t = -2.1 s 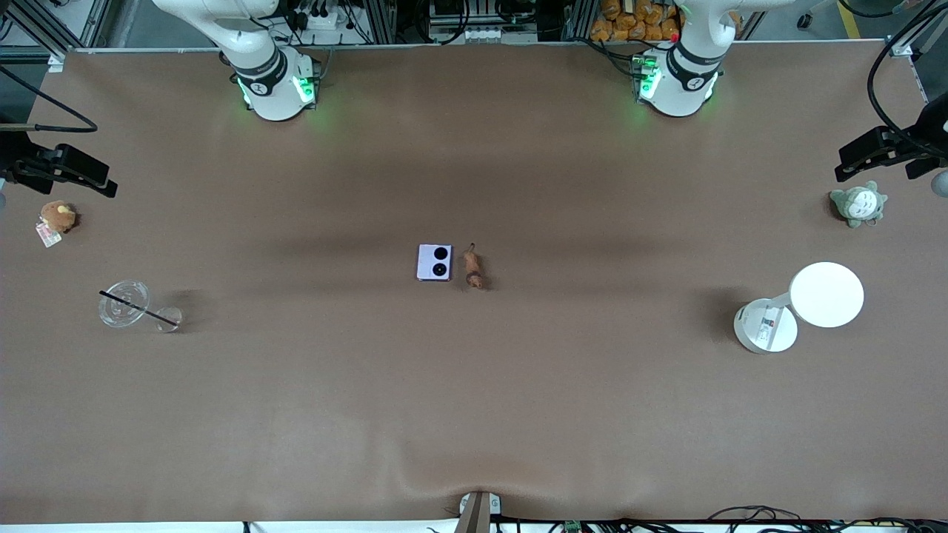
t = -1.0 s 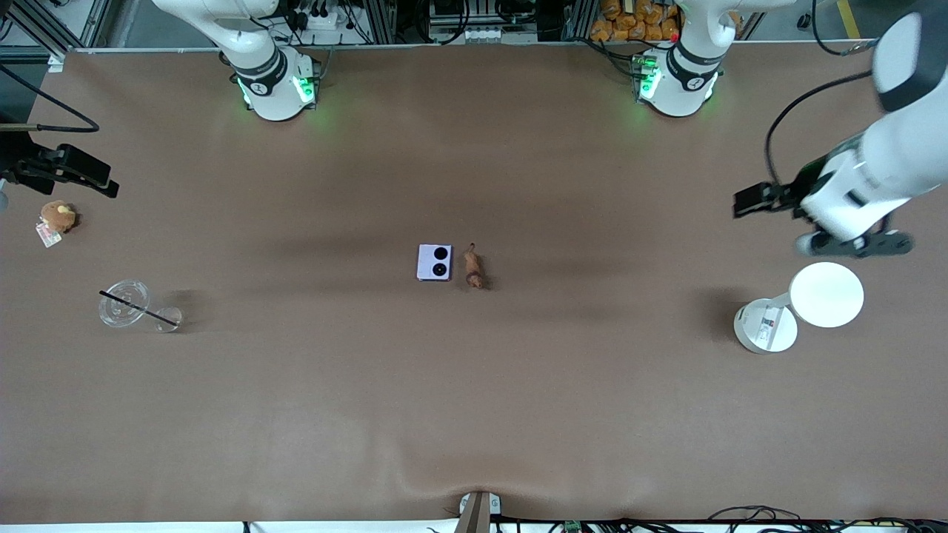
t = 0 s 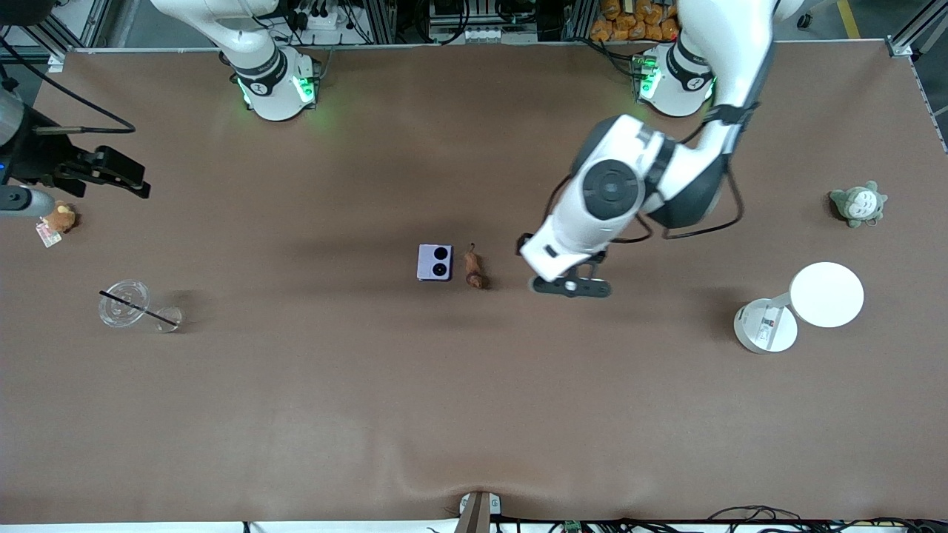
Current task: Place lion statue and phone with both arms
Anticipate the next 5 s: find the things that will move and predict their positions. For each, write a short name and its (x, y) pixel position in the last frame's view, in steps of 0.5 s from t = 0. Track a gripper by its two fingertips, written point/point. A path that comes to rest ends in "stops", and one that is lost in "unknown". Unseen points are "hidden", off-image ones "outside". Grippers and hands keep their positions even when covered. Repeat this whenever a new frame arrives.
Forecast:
brown lion statue: (474, 268) hidden hidden hidden hidden hidden (634, 306) (671, 314) (694, 317) (703, 318) (704, 318)
robot's left gripper: (530, 258)/(576, 261) (476, 264)/(518, 264) (452, 279)/(491, 277) (460, 281)/(483, 280) (477, 293)/(493, 292) (558, 309)/(576, 309) (641, 331)/(658, 331) (669, 333)/(686, 334) (689, 334)/(705, 336) (694, 334)/(715, 336) (692, 343)/(736, 349)
robot's right gripper: (87, 192)/(147, 193) (96, 193)/(155, 194) (115, 201)/(174, 200) (193, 216)/(248, 216) (260, 233)/(312, 232) (315, 251)/(363, 247) (387, 264)/(428, 261) (406, 268)/(444, 269) (411, 269)/(448, 272) (415, 267)/(451, 272) (420, 267)/(452, 271)

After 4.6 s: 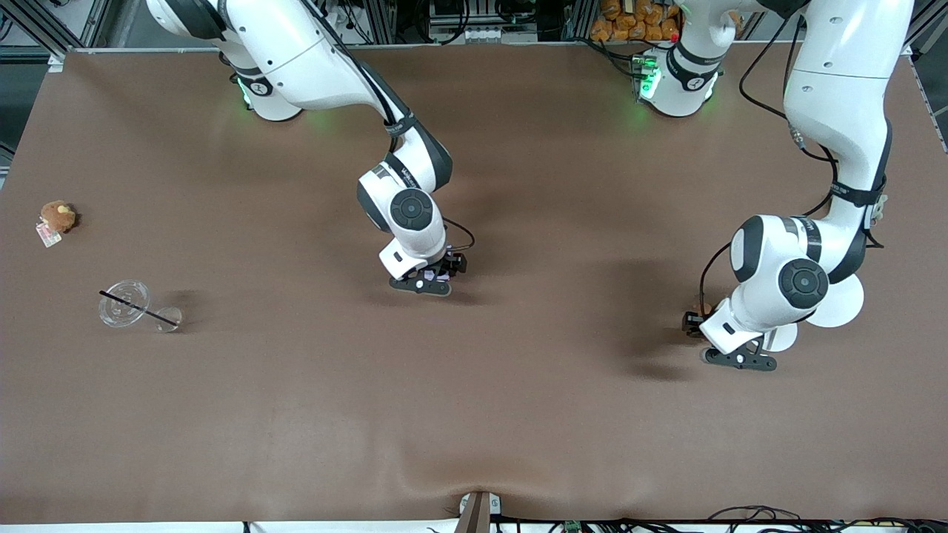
lavender folded phone: (434, 262) (427, 270) (378, 289) (270, 321) (215, 334) stops
robot's left gripper: (691, 334)/(717, 337) (696, 344)/(741, 350) (721, 321)/(773, 329) (761, 280)/(821, 286) (798, 213)/(865, 217) (833, 146)/(905, 149) (828, 158)/(897, 164) (831, 159)/(901, 164) (830, 161)/(898, 161) (829, 161)/(897, 161) (823, 159)/(890, 160)
robot's right gripper: (416, 267)/(452, 271) (420, 268)/(451, 272) (370, 293)/(404, 301) (246, 327)/(282, 334) (197, 338)/(231, 343) (188, 342)/(221, 345) (189, 342)/(226, 345) (179, 343)/(218, 345) (119, 302)/(166, 304) (78, 227)/(132, 227) (68, 191)/(125, 194)

